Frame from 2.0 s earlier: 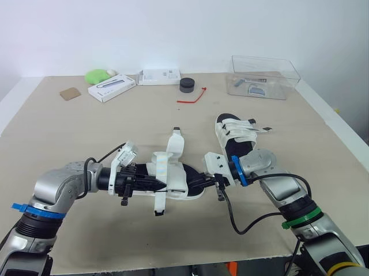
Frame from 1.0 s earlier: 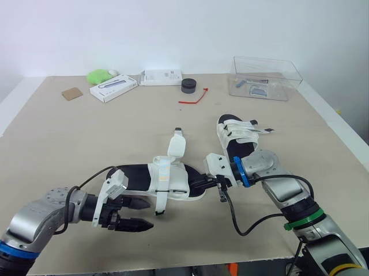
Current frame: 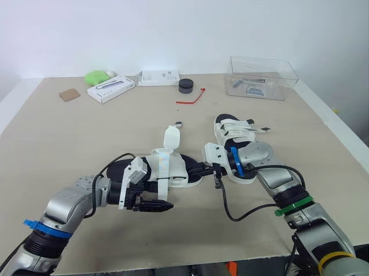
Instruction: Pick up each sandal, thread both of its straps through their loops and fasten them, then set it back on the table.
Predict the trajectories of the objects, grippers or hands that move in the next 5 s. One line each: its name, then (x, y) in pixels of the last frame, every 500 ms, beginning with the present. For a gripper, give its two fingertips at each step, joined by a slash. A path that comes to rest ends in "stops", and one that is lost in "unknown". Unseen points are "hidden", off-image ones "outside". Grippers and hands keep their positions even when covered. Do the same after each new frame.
left gripper: (168, 188)/(174, 206) (168, 198)/(169, 201) (166, 194)/(163, 205) (164, 189)/(156, 210) (168, 192)/(161, 211) (175, 200)/(172, 210) (177, 187)/(176, 190) (169, 157)/(169, 159) (164, 153)/(164, 154) (163, 146)/(164, 149) (162, 135)/(166, 140)

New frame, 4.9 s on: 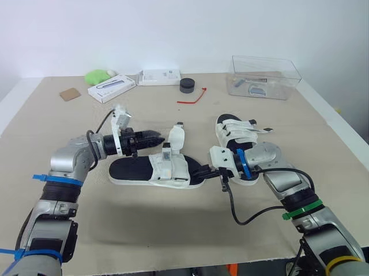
left gripper: (161, 135)/(165, 139) (166, 139)/(168, 143) (170, 143)/(171, 146) (172, 146)/(172, 148) (171, 146)/(170, 148) (169, 146)/(169, 148) (168, 144)/(169, 148) (167, 141)/(170, 147) (165, 144)/(168, 149) (167, 140)/(169, 142) (174, 130)/(176, 130)

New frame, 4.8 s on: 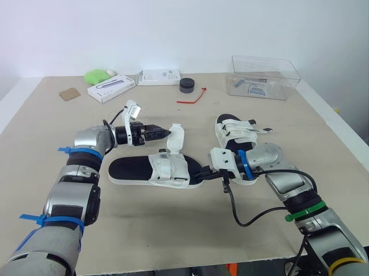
left gripper: (170, 132)/(171, 133) (180, 127)/(183, 126) (188, 125)/(191, 123) (191, 126)/(193, 126) (178, 145)/(178, 148) (180, 141)/(180, 143) (174, 129)/(175, 140) (167, 129)/(168, 145) (167, 148)/(169, 162) (166, 166)/(169, 180) (167, 179)/(170, 190)

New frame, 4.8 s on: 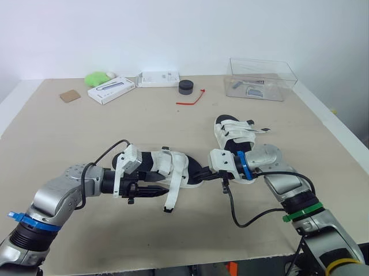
left gripper: (166, 178)/(170, 190) (169, 181)/(172, 189) (172, 185)/(174, 188) (177, 166)/(178, 168) (184, 158)/(184, 159) (187, 165)/(187, 167) (186, 167)/(187, 168) (187, 168)/(188, 170) (187, 167)/(188, 168) (187, 165)/(188, 166) (184, 169)/(185, 170)

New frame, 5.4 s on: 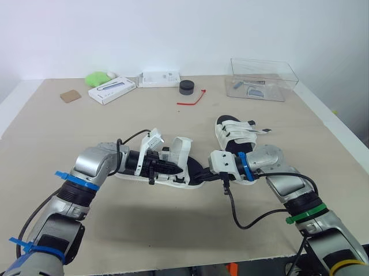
left gripper: (182, 170)/(183, 171) (182, 172)/(183, 174) (183, 183)/(182, 186) (186, 155)/(191, 163) (190, 166)/(192, 168) (180, 167)/(181, 173) (173, 160)/(174, 173) (171, 190)/(174, 205) (174, 186)/(177, 200) (181, 190)/(182, 196) (168, 224)/(167, 227)

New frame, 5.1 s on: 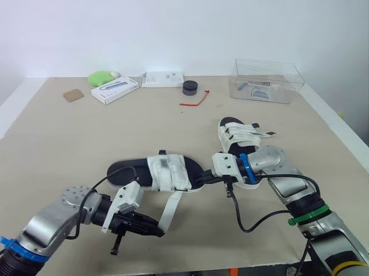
white sandal with black footbed: (156, 174) (151, 182) (153, 182) (155, 182) (156, 182) (156, 182) (156, 182) (157, 182) (159, 182) stops
left gripper: (164, 232)/(163, 235) (162, 228)/(161, 231) (175, 216)/(168, 226) (192, 204)/(178, 223) (196, 198)/(186, 212) (191, 194)/(190, 196) (187, 185)/(186, 191) (192, 197)/(184, 210) (200, 208)/(187, 223) (199, 208)/(189, 216) (193, 206)/(186, 210)

